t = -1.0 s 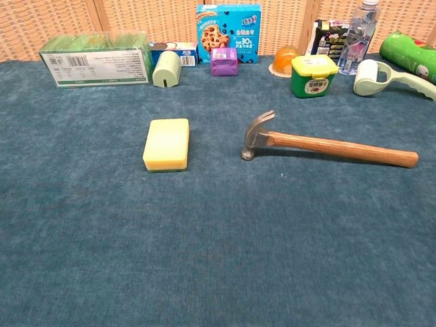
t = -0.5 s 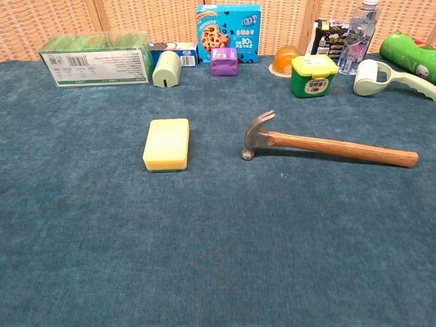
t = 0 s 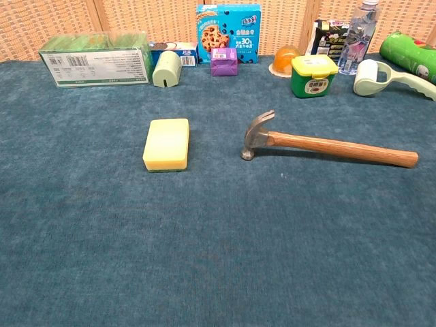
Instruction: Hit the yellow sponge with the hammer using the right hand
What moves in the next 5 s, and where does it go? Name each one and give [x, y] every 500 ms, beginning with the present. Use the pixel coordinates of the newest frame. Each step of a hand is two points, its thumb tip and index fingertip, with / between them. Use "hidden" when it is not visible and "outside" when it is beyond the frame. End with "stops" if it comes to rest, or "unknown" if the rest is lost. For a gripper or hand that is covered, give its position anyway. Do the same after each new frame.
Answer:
claw hammer with wooden handle: [324, 144] [324, 144] [324, 144] [324, 144] [323, 142] [317, 125] [292, 97] [248, 101] [240, 131] [248, 111] [254, 112]
five-fingered robot hand: outside outside [377, 130]/[354, 94] [334, 148]/[316, 120] [308, 153]/[306, 135] [295, 137]/[301, 120] [265, 108]/[278, 87] [218, 110]/[233, 90] [220, 142]/[226, 126] [219, 123]/[230, 104] [224, 125]/[235, 106]

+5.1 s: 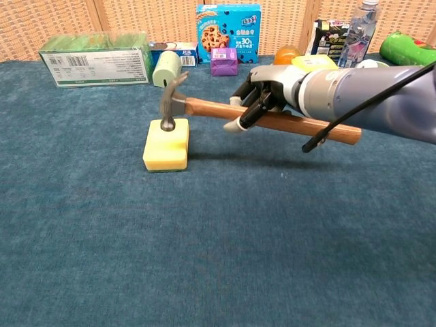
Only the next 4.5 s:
claw hammer with wooden handle: [255, 114] [268, 129] [294, 106] [333, 115] [351, 137] [354, 148] [356, 155] stops
yellow sponge: [166, 145] [174, 140] [166, 145] stops
five-fingered robot hand: [225, 127]/[236, 108] [250, 144]/[252, 125] [263, 120]/[271, 100] [302, 128]/[310, 108] [326, 149]/[329, 130] [331, 152]/[329, 133] [340, 136]/[328, 113] [372, 100]/[374, 74] outside outside

